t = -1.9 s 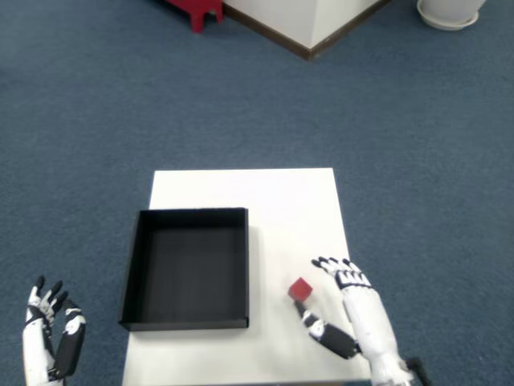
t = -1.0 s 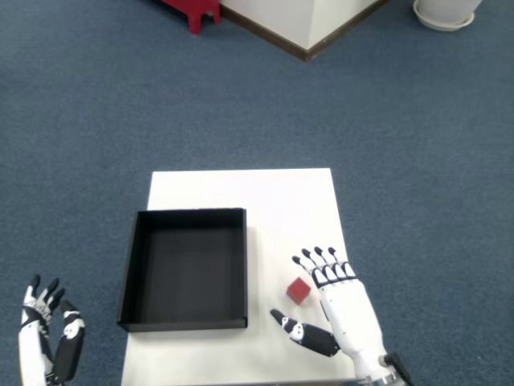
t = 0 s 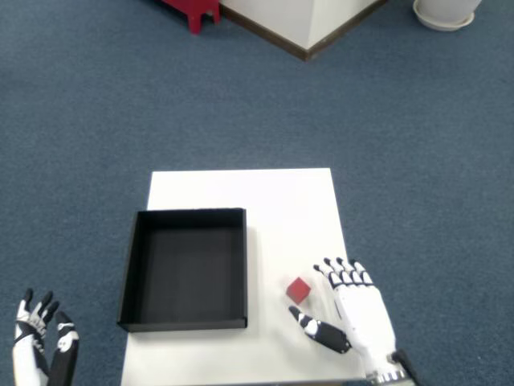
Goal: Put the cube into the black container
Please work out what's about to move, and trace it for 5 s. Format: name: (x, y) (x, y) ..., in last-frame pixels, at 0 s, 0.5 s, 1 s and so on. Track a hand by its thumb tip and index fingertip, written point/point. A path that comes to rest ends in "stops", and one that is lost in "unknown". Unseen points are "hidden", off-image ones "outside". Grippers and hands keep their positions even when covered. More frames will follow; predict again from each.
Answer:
hand on the left: (59, 313)/(30, 289) (61, 307)/(30, 283) (67, 306)/(36, 281) (73, 305)/(43, 279) (78, 304)/(47, 278) (79, 303)/(48, 276) (80, 301)/(49, 273) (81, 302)/(49, 275) (79, 304)/(47, 276) stops
hand on the right: (290, 307)/(314, 267) (291, 303)/(316, 266) (292, 309)/(317, 275) (293, 316)/(318, 285) (292, 313)/(317, 285) (283, 308)/(309, 281) (274, 308)/(300, 278) (270, 308)/(294, 277) (275, 309)/(294, 281) (285, 313)/(303, 286) (289, 317)/(306, 286)

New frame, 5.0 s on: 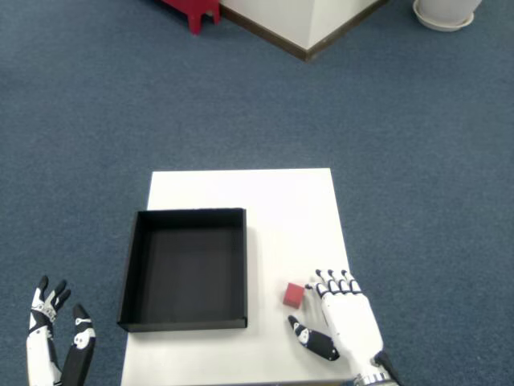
red cube: (294, 295) (294, 295) (292, 297) (291, 297) (289, 298) (287, 301) stops
hand on the left: (77, 306)/(45, 277) (88, 304)/(55, 274) (89, 308)/(56, 277) (88, 309)/(54, 278) (89, 309)/(55, 278) (87, 308)/(54, 277) (84, 306)/(50, 275) (83, 305)/(49, 274) (85, 303)/(51, 271) (88, 300)/(53, 266) (91, 296)/(56, 262)
hand on the right: (289, 317)/(306, 286) (292, 318)/(307, 289) (286, 319)/(303, 289) (284, 319)/(301, 289) (282, 321)/(299, 290) (276, 321)/(293, 289) (271, 316)/(288, 282) (275, 315)/(290, 281) (277, 318)/(293, 285) (276, 321)/(293, 290) (275, 324)/(293, 294)

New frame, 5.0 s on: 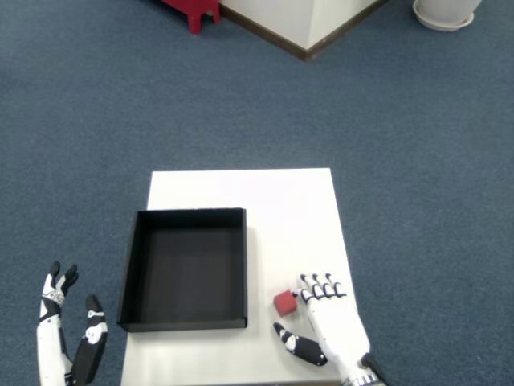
hand on the left: (91, 296)/(56, 262) (95, 298)/(62, 265) (99, 303)/(67, 269) (101, 304)/(69, 270) (104, 306)/(71, 271) (102, 308)/(68, 271) (97, 310)/(61, 271) (94, 312)/(59, 273) (95, 313)/(60, 274) (95, 313)/(60, 274) (93, 310)/(59, 271)
hand on the right: (275, 324)/(293, 294) (271, 326)/(293, 297) (276, 326)/(296, 300) (288, 325)/(298, 303) (300, 319)/(299, 311) (294, 324)/(300, 314) (284, 331)/(299, 309) (277, 331)/(294, 301) (268, 328)/(288, 293) (262, 326)/(283, 289) (259, 324)/(281, 289)

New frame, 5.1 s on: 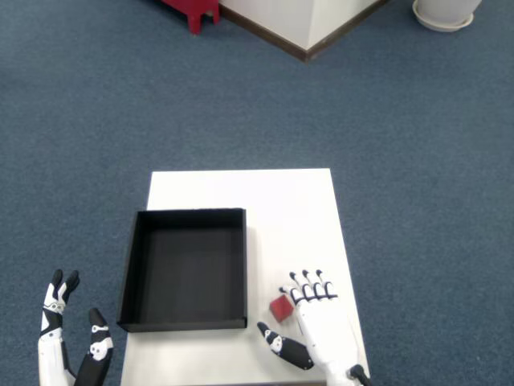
red cube: (281, 309) (281, 310) (281, 310) (280, 311) (277, 313) (275, 317) (273, 318) (273, 319) (275, 325) (278, 326) (278, 312)
hand on the left: (93, 309)/(59, 270) (96, 311)/(61, 271) (102, 310)/(67, 270) (107, 309)/(73, 270) (113, 311)/(78, 271) (112, 311)/(76, 273) (116, 312)/(81, 272) (116, 310)/(81, 271) (119, 310)/(84, 271) (123, 312)/(88, 274) (112, 315)/(78, 277)
hand on the right: (259, 323)/(280, 289) (265, 326)/(287, 294) (271, 329)/(292, 299) (271, 331)/(292, 303) (263, 333)/(286, 306) (259, 334)/(282, 306) (257, 333)/(279, 307) (258, 332)/(279, 308) (265, 331)/(286, 318) (268, 332)/(289, 320) (268, 318)/(290, 306)

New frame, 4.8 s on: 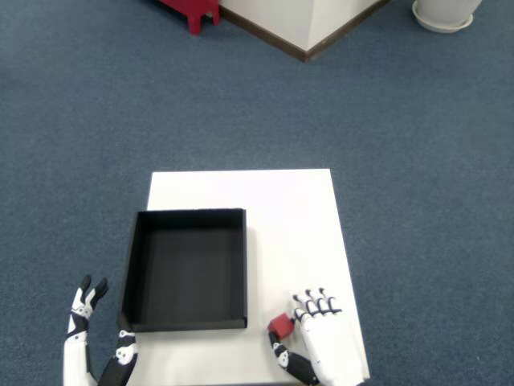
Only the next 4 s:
red cube: (281, 326) (274, 289) (235, 265) (207, 252) (195, 254) (189, 253) (209, 282) (225, 306) (227, 306)
hand on the left: (121, 314)/(88, 276) (99, 317)/(64, 278) (92, 315)/(56, 276) (91, 320)/(52, 279) (96, 332)/(53, 293) (102, 344)/(56, 305) (101, 341)/(55, 301) (91, 338)/(44, 298) (55, 338)/(3, 297)
hand on the right: (271, 333)/(292, 320) (263, 296)/(288, 284) (224, 275)/(248, 256) (196, 264)/(219, 240) (185, 266)/(207, 241) (181, 265)/(199, 240) (188, 264)/(201, 232) (197, 258)/(208, 220) (209, 239)/(228, 199)

